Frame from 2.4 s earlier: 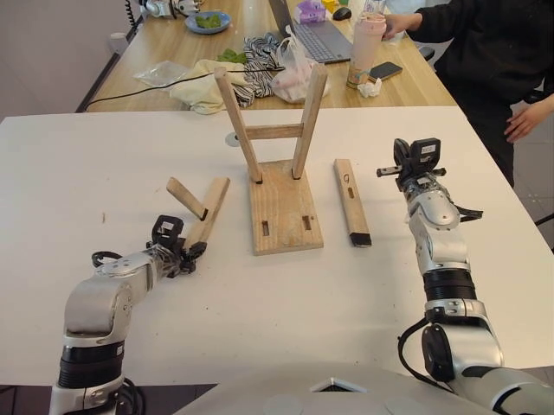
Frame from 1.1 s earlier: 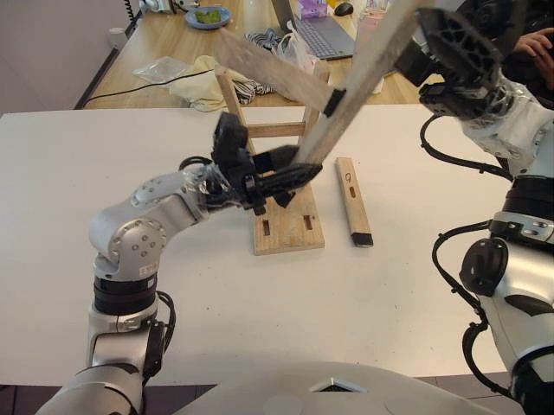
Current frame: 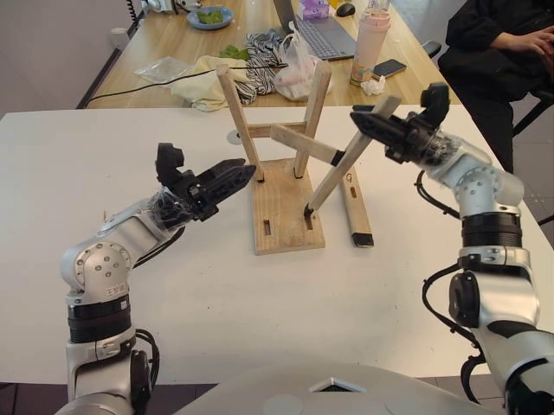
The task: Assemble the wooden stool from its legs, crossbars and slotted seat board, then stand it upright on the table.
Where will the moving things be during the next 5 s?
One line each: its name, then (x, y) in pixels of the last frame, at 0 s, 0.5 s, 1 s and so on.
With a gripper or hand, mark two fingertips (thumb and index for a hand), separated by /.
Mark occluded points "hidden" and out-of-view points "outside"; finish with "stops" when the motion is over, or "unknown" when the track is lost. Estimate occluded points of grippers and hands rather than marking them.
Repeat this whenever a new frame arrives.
slotted wooden seat board: (285, 205) (284, 205) (283, 205) (286, 204) (283, 203) (274, 202) (268, 201) stops
wooden leg with crossbar: (340, 155) (327, 162) (329, 166) (336, 173) (332, 175) (319, 176) (302, 180) (295, 182) (294, 184) (295, 188) (299, 188)
slotted wooden leg: (353, 201) (353, 201) (353, 201) (353, 201) (353, 201) (353, 201) (353, 201) (353, 201) (353, 201) (353, 199) (359, 191)
slotted wooden leg: (239, 123) (238, 123) (237, 123) (239, 122) (236, 121) (228, 119) stops
wooden leg with crossbar: (301, 123) (301, 123) (300, 123) (301, 122) (299, 121) (290, 120) stops
left gripper: (245, 160)/(256, 167) (240, 166)/(254, 171) (230, 176)/(249, 181) (229, 174)/(248, 177) (232, 174)/(251, 178) (230, 173)/(248, 179) (198, 163)/(215, 164) (169, 147)/(187, 143) (155, 130)/(175, 125) (145, 117)/(166, 112) (124, 132)/(145, 121)
right gripper: (352, 106)/(351, 115) (335, 118)/(330, 132) (338, 130)/(334, 145) (342, 137)/(340, 155) (336, 144)/(338, 163) (318, 151)/(321, 172) (298, 158)/(301, 179) (291, 160)/(292, 185) (304, 163)/(302, 192) (361, 182)/(355, 208) (364, 207)/(341, 212)
hand on the left: (549, 35)/(552, 44) (549, 34)/(552, 43) (549, 33)/(552, 42) (549, 35)/(552, 44) (547, 32)/(552, 42) (541, 37)/(548, 45) (537, 41)/(546, 49) (541, 41)/(550, 49) (545, 40)/(552, 49) (538, 37)/(548, 47) (545, 33)/(552, 41)
hand on the right: (550, 54)/(544, 50) (551, 55)/(546, 52) (548, 54)/(543, 50) outside (538, 48)/(529, 48) (543, 49)/(530, 53) (548, 49)/(533, 58) outside outside (547, 46)/(536, 55) (544, 48)/(531, 51)

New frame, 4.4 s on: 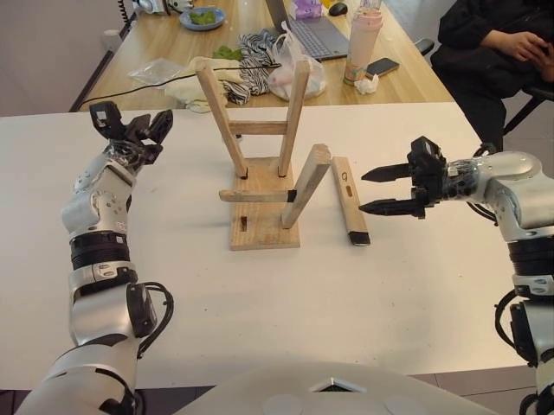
slotted wooden leg: (351, 201) (358, 193) (345, 149) (328, 97) (311, 45) (280, 50) (263, 61) (203, 70) (145, 119) (195, 175) (201, 178)
left gripper: (150, 114)/(171, 110) (128, 129)/(149, 119) (143, 97)/(171, 89) (166, 53)/(203, 48) (190, 9)/(236, 8) (202, 0)/(218, 0) (205, 0)/(198, 0) (152, 12)/(146, 3) (110, 72)/(113, 56) (188, 137)/(195, 143) (212, 152)/(216, 172)
right gripper: (361, 177)/(358, 207) (363, 202)/(344, 211) (349, 160)/(329, 174) (330, 101)/(313, 127) (311, 42)/(297, 80) (304, 63)/(285, 101) (297, 84)/(279, 121) (299, 109)/(292, 146) (304, 142)/(310, 172) (304, 150)/(304, 158) (302, 152)/(302, 156)
hand on the left: (537, 38)/(547, 48) (544, 34)/(552, 43) outside outside outside outside outside outside (437, 68)/(434, 72) stops
hand on the right: (548, 46)/(537, 55) (544, 47)/(532, 52) (546, 50)/(534, 53) (549, 53)/(539, 56) (552, 56)/(544, 59) stops

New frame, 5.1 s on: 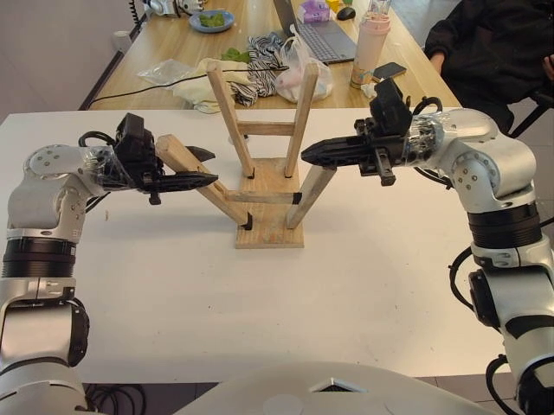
slotted wooden seat board: (269, 201) (273, 199) (276, 195) (275, 187) (274, 188) (271, 191) (261, 197) (268, 195) (267, 195) (269, 192) (273, 189)
wooden leg with crossbar: (301, 189) (306, 185) (311, 178) (316, 164) (314, 165) (313, 166) (311, 166) (320, 160) (319, 160) (320, 155) (324, 139)
slotted wooden leg: (202, 179) (215, 181) (228, 181) (237, 176) (236, 176) (235, 179) (235, 191) (253, 190) (251, 190) (252, 182) (285, 172)
slotted wooden leg: (230, 118) (234, 118) (235, 117) (227, 113) (225, 114) (222, 118) (202, 129) (204, 128) (202, 128) (203, 125) (211, 137)
wooden leg with crossbar: (293, 122) (295, 121) (294, 118) (283, 107) (281, 108) (277, 111) (256, 115) (259, 111) (257, 111) (257, 108) (249, 110)
left gripper: (216, 156)/(219, 177) (228, 160)/(232, 186) (241, 161)/(247, 191) (251, 151)/(263, 181) (249, 152)/(260, 183) (245, 161)/(254, 194) (217, 186)/(233, 211) (184, 161)/(210, 167) (163, 149)/(192, 151) (164, 136)/(193, 137) (162, 127)/(190, 133)
right gripper: (302, 152)/(301, 156) (295, 144)/(294, 150) (297, 121)/(295, 129) (316, 81)/(309, 88) (263, 161)/(261, 164) (262, 163)/(260, 167) (254, 163)/(252, 167) (271, 134)/(268, 138) (274, 152)/(265, 167) (261, 167)/(245, 186) (291, 158)/(279, 175)
hand on the left: (438, 71)/(435, 75) (500, 60)/(501, 67) (549, 51)/(552, 61) (547, 52)/(552, 60) (546, 51)/(552, 59) (545, 52)/(552, 60) (541, 49)/(552, 56) (540, 44)/(551, 52) (533, 37)/(544, 46) (533, 34)/(544, 44) (539, 34)/(549, 43)
hand on the right: (551, 57)/(544, 61) (552, 66)/(546, 70) (552, 73)/(549, 78) outside (552, 70)/(547, 73) (551, 70)/(545, 73) (548, 67)/(541, 69) (549, 58)/(540, 63) (545, 45)/(531, 52) (545, 42)/(532, 50) (549, 47)/(538, 53)

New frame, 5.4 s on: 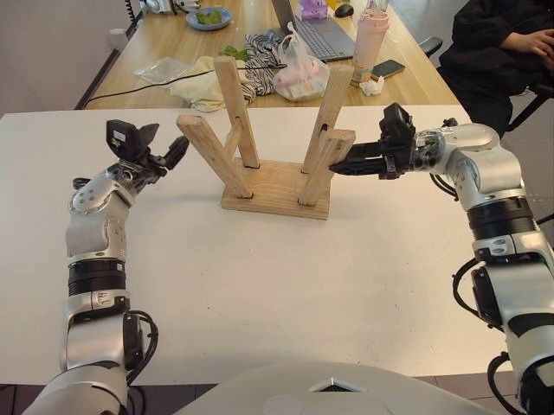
slotted wooden seat board: (277, 188) (279, 189) (282, 191) (288, 196) (297, 217) (298, 244) (284, 250) (261, 242) (255, 238) (258, 231) (281, 210)
wooden leg with crossbar: (328, 121) (330, 121) (333, 123) (337, 127) (339, 145) (330, 184) (323, 187) (299, 169) (292, 164) (298, 160) (336, 152)
slotted wooden leg: (328, 165) (330, 165) (335, 166) (344, 161) (359, 147) (348, 157) (341, 164) (307, 180) (299, 208) (304, 211) (311, 194)
slotted wooden leg: (218, 156) (219, 155) (225, 156) (229, 152) (231, 139) (239, 154) (229, 158) (185, 174) (156, 249) (168, 332) (172, 348)
wooden leg with crossbar: (236, 116) (238, 116) (244, 117) (248, 122) (250, 142) (248, 182) (242, 185) (209, 169) (193, 171) (199, 166) (246, 135)
left gripper: (158, 124)/(187, 137) (199, 179)/(221, 201) (226, 186)/(243, 200) (247, 192)/(258, 199) (250, 202)/(257, 201) (253, 215)/(261, 213) (244, 223)/(252, 226) (225, 232)/(236, 241) (207, 243)/(216, 251) (186, 249)/(192, 254) (178, 280)/(183, 296)
right gripper: (336, 151)/(329, 168) (342, 165)/(340, 184) (329, 184)/(323, 198) (325, 199)/(317, 209) (341, 206)/(334, 215) (348, 218)/(340, 223) (336, 232)/(328, 239) (305, 233)/(297, 245) (299, 237)/(289, 251) (302, 235)/(291, 248) (313, 224)/(302, 233)
hand on the left: (545, 35)/(552, 41) (545, 37)/(552, 42) (544, 37)/(552, 37) (543, 36)/(552, 32) (543, 32)/(552, 28) (542, 34)/(552, 32) (536, 36)/(552, 36) stops
hand on the right: (551, 54)/(543, 56) (552, 55)/(547, 56) (551, 50)/(545, 53) (550, 46)/(544, 50) (551, 44)/(544, 47) (546, 49)/(536, 54) (546, 49)/(529, 55) (543, 52)/(526, 58) stops

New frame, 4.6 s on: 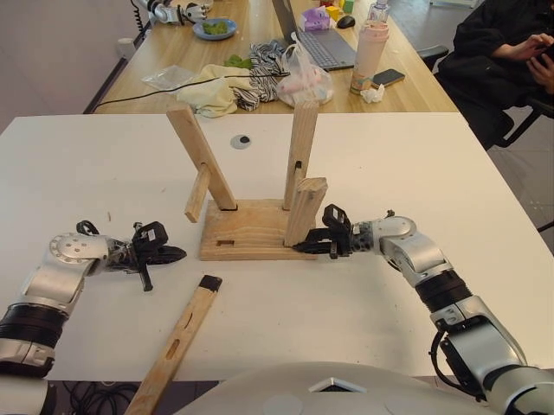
slotted wooden seat board: (259, 229) (287, 206) (301, 204) (299, 205) (292, 201) stops
wooden leg with crossbar: (300, 159) (345, 150) (360, 156) (358, 156) (350, 152) stops
slotted wooden leg: (306, 211) (313, 190) (315, 188) (313, 188) (304, 186) stops
slotted wooden leg: (172, 348) (172, 348) (171, 348) (134, 298) (146, 252) (149, 252) (145, 251) (140, 243) (132, 241) (177, 226) (176, 229)
wooden leg with crossbar: (201, 164) (257, 128) (283, 120) (281, 121) (271, 119) (267, 117) stops
left gripper: (182, 250)/(187, 254) (177, 288)/(182, 307) (189, 297)/(203, 316) (175, 259)/(180, 275) (205, 238)/(208, 261) (150, 235)/(156, 259) (117, 237)/(123, 259) (105, 254)/(112, 274) (93, 246)/(106, 265) (139, 228)/(153, 252) (138, 234)/(150, 255)
right gripper: (303, 234)/(292, 247) (315, 221)/(305, 230) (320, 221)/(308, 228) (319, 221)/(306, 228) (311, 218)/(299, 231) (334, 228)/(324, 243) (348, 230)/(341, 245) (351, 227)/(345, 240) (352, 228)/(345, 242) (352, 230)/(345, 244) (355, 222)/(346, 235)
hand on the left: (535, 39)/(552, 37) (535, 38)/(552, 37) (532, 36)/(550, 35) (532, 36)/(550, 36) (532, 37)/(548, 36) (534, 39)/(547, 48) (536, 39)/(548, 54) (538, 41)/(549, 55) (532, 41)/(544, 50) stops
hand on the right: (543, 55)/(528, 61) (544, 54)/(530, 61) (542, 54)/(528, 60) (539, 54)/(525, 60) (536, 54)/(523, 61) (544, 53)/(533, 61) (549, 52)/(540, 61) (551, 53)/(542, 62) (541, 48)/(528, 54) stops

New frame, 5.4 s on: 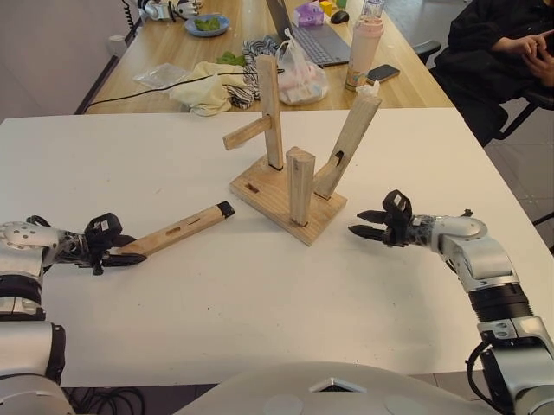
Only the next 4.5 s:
slotted wooden leg: (175, 233) (197, 175) (220, 117) (239, 72) (254, 55) (266, 73) (276, 86) (293, 40) (283, 31) hidden
left gripper: (137, 239)/(147, 258) (146, 196)/(157, 216) (156, 152)/(166, 175) (173, 120)/(184, 144) (198, 110)/(211, 131) (212, 107)/(226, 127) (221, 82)/(232, 96) (206, 14)/(219, 16) (282, 0)/(299, 0) (297, 0)/(318, 0)
right gripper: (357, 215)/(348, 227) (348, 156)/(367, 140) (339, 96)/(387, 52) (319, 53)/(381, 0) (289, 46)/(333, 1) (282, 78)/(283, 13) (288, 73)/(281, 49) (279, 48)/(263, 58) (263, 37)/(253, 56) (272, 5)/(259, 9)
hand on the left: (533, 40)/(545, 47) (538, 38)/(548, 44) (543, 36)/(551, 42) (546, 35)/(552, 41) (546, 35)/(552, 43) (544, 34)/(552, 41) (541, 39)/(552, 48) (540, 54)/(552, 63) (544, 68)/(552, 79) (547, 76)/(552, 89)
hand on the right: (539, 49)/(524, 56) outside outside outside (552, 56)/(548, 59) (552, 56)/(546, 60) (552, 60)/(543, 66) (550, 73)/(539, 80) outside outside

